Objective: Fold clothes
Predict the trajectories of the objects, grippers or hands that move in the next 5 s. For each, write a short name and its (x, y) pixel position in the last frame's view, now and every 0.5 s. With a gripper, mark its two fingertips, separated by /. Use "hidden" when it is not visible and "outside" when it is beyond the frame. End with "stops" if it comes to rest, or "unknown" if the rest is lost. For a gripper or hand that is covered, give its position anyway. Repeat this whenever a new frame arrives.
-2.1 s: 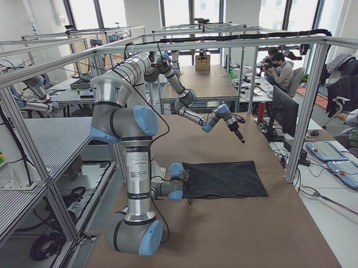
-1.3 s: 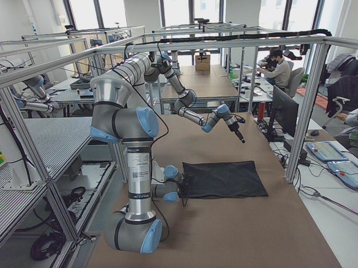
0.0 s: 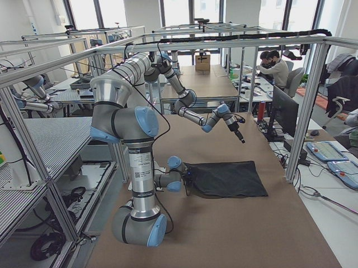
black garment: (224, 180) (224, 180) (224, 180) (224, 180) (224, 180) (224, 180) (224, 180) (224, 180) (222, 179) (215, 178) (209, 176)
left gripper: (190, 188)/(190, 186) (191, 186)/(191, 185) (191, 184)/(191, 183) (191, 182)/(191, 181) (191, 182)/(191, 181) (191, 182)/(191, 181) (191, 182)/(191, 181) (191, 182)/(191, 181) (190, 182)/(190, 180) (184, 180)/(184, 178) (179, 178)/(178, 177)
right gripper: (243, 143)/(244, 142) (232, 143)/(237, 143) (214, 151)/(219, 150) (196, 159)/(201, 157) (191, 160)/(196, 159) (186, 161)/(191, 160) (182, 163)/(187, 161) (183, 163)/(186, 162) (184, 162)/(185, 161) (182, 154)/(184, 153) (182, 146)/(184, 146)

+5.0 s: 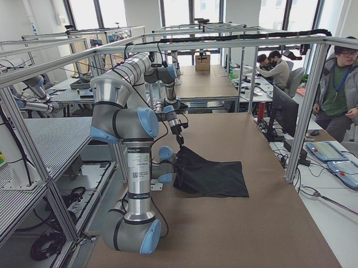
black garment: (209, 176) (212, 177) (215, 178) (218, 178) (220, 178) (222, 178) stops
left gripper: (178, 178)/(178, 176) (186, 179)/(185, 178) (195, 178)/(195, 177) (205, 176)/(205, 175) (213, 175)/(213, 174) (218, 176)/(217, 175) (223, 177)/(222, 176) (225, 176)/(225, 175) (226, 173)/(225, 172) (226, 174)/(227, 171) (227, 176)/(229, 172)
right gripper: (181, 146)/(183, 146) (191, 146)/(193, 146) (199, 146)/(201, 145) (206, 145)/(208, 144) (213, 145)/(215, 145) (219, 147)/(220, 146) (224, 149)/(226, 148) (229, 147)/(233, 146) (233, 142)/(241, 141) (235, 135)/(243, 134) (237, 128)/(244, 128)

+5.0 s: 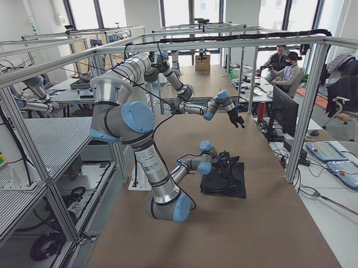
left gripper: (227, 176)/(228, 171) (240, 184)/(241, 181) (250, 190)/(252, 187) (254, 191)/(256, 188) (259, 191)/(261, 189) (255, 191)/(257, 189) (243, 190)/(244, 188) (231, 188)/(232, 187) (224, 188)/(225, 186) stops

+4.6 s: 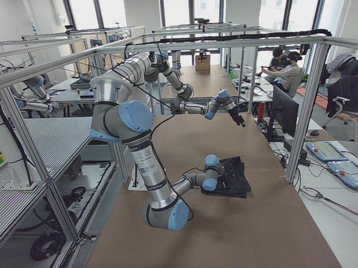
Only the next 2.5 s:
left gripper: (225, 188)/(226, 186) (227, 188)/(228, 187) (229, 188)/(230, 187) (231, 189)/(232, 188) (234, 189)/(235, 188) (257, 202)/(259, 200)

